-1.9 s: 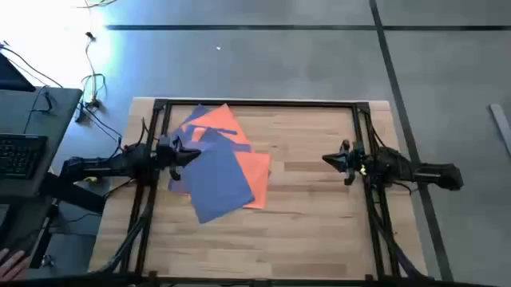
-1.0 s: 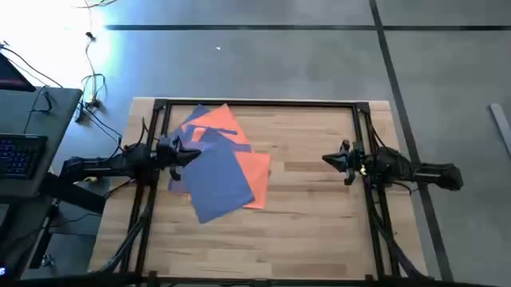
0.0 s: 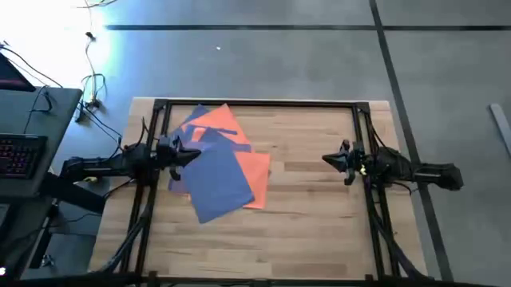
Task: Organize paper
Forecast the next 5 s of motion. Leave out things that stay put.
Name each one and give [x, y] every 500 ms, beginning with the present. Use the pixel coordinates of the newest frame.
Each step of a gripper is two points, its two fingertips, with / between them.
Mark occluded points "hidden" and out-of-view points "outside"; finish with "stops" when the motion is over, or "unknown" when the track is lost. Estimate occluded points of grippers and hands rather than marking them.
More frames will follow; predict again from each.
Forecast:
left gripper: [201, 152]/[201, 151] [198, 146]/[198, 144] [194, 129]/[194, 127] [200, 135]/[200, 132] [206, 141]/[206, 138] [210, 158]/[211, 155] [210, 171]/[211, 166] [205, 151]/[205, 143] [201, 139]/[200, 130] [197, 141]/[197, 131] [194, 138]/[195, 134]

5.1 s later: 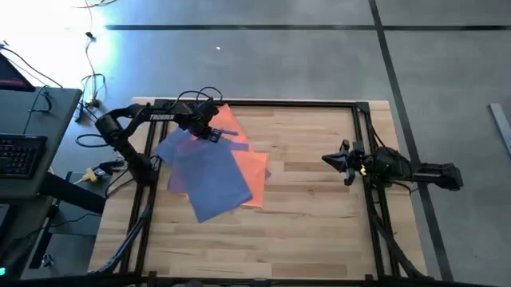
blue paper sheet: [205, 160] [206, 161] [225, 137] [251, 133] [277, 129] [303, 125] [309, 137] [315, 149] [314, 148] [309, 140] [306, 137]
left gripper: [194, 137]/[195, 135] [192, 136]/[193, 134] [203, 117]/[204, 116] [234, 114]/[234, 112] [265, 110]/[265, 109] [296, 107]/[296, 105] [295, 116]/[295, 114] [294, 125]/[294, 123] [291, 126]/[291, 124] [287, 118]/[287, 116] [285, 116]/[285, 115]

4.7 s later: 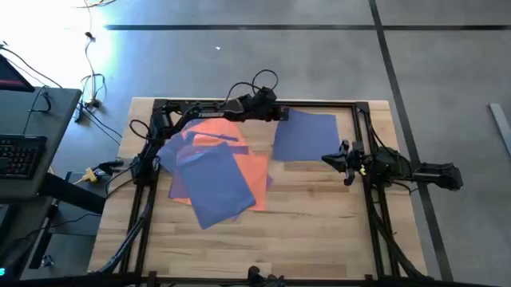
left gripper: [286, 115]/[286, 113] [284, 117]/[284, 115] [282, 119]/[282, 117] [282, 120]/[281, 117] [279, 122]/[278, 113] [266, 122]/[265, 111] [233, 145]/[235, 136] [209, 167]/[212, 159] [202, 181]/[205, 174] [202, 189]/[204, 184] [202, 191]/[205, 187]
right gripper: [322, 157]/[322, 159] [322, 157]/[322, 159] [322, 157]/[322, 159] [322, 157]/[322, 159] [322, 157]/[322, 159] [322, 157]/[322, 159] [323, 154]/[323, 156] [320, 149]/[320, 150] [283, 153]/[283, 155] [263, 154]/[264, 160] [261, 154]/[263, 163]

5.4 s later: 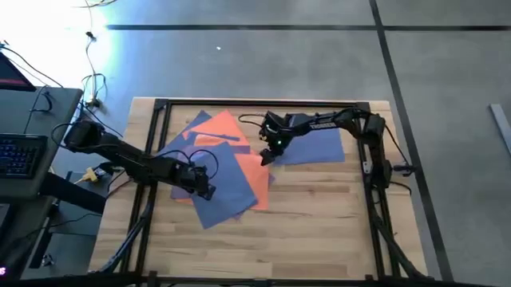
orange paper sheet: [233, 180] [233, 180] [233, 180] [233, 180] [254, 192] [290, 210] [319, 233] [315, 221] [318, 225] stops
right gripper: [261, 155]/[262, 166] [259, 151]/[260, 162] [261, 157]/[260, 171] [258, 168]/[259, 173] [275, 176]/[275, 178] [303, 183]/[303, 186] [335, 205]/[337, 206] [343, 206]/[345, 208] [345, 209]/[347, 210] [344, 207]/[346, 210] [340, 205]/[346, 213]

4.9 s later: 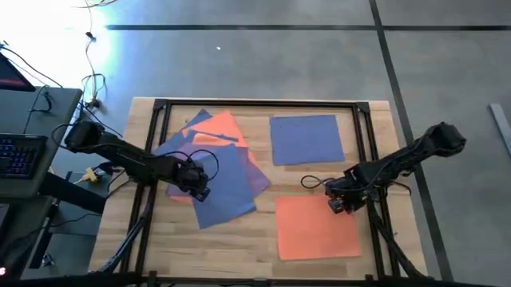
blue paper sheet: [219, 187] [221, 186] [224, 185] [224, 185] [224, 185] [224, 184] [224, 183] [225, 182] [252, 175] [304, 155] [312, 135]
left gripper: [200, 191]/[202, 187] [203, 192]/[205, 188] [206, 192]/[208, 188] [204, 192]/[207, 188] [204, 192]/[207, 188] [205, 191]/[208, 187] [206, 190]/[208, 186] [206, 188]/[208, 184] [205, 177]/[207, 173] [208, 172]/[209, 168] [209, 164]/[210, 160]
right gripper: [342, 206]/[346, 212] [322, 199]/[328, 209] [286, 193]/[289, 203] [255, 192]/[259, 203] [255, 195]/[259, 207] [254, 195]/[257, 207] [255, 201]/[256, 207] [255, 203]/[256, 206] [280, 183]/[281, 186] [318, 131]/[317, 133] [331, 114]/[330, 116]

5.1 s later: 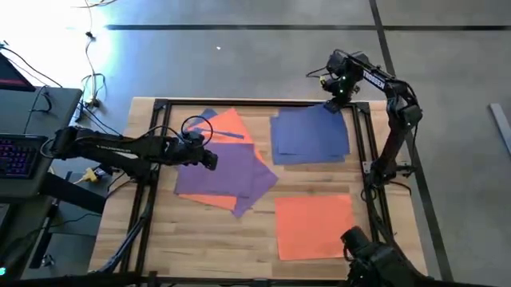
blue paper sheet: [307, 140] [296, 146] [289, 151] stops
blue paper sheet: [313, 131] [303, 136] [295, 141] [288, 145] [289, 146] [288, 150] stops
pile of purple, orange and blue paper: [220, 161] [220, 161] [220, 161] [220, 161] [217, 158] [212, 155] stops
left gripper: [209, 162]/[210, 158] [209, 160]/[210, 156] [209, 160]/[210, 156] [223, 161]/[224, 158] [218, 162]/[219, 159] [214, 159]/[215, 155] stops
right gripper: [334, 111]/[332, 112] [328, 114]/[326, 116] [318, 120]/[316, 122] [311, 125]/[309, 126] [317, 126]/[316, 128] [322, 136]/[320, 138] [319, 132]/[318, 133] stops

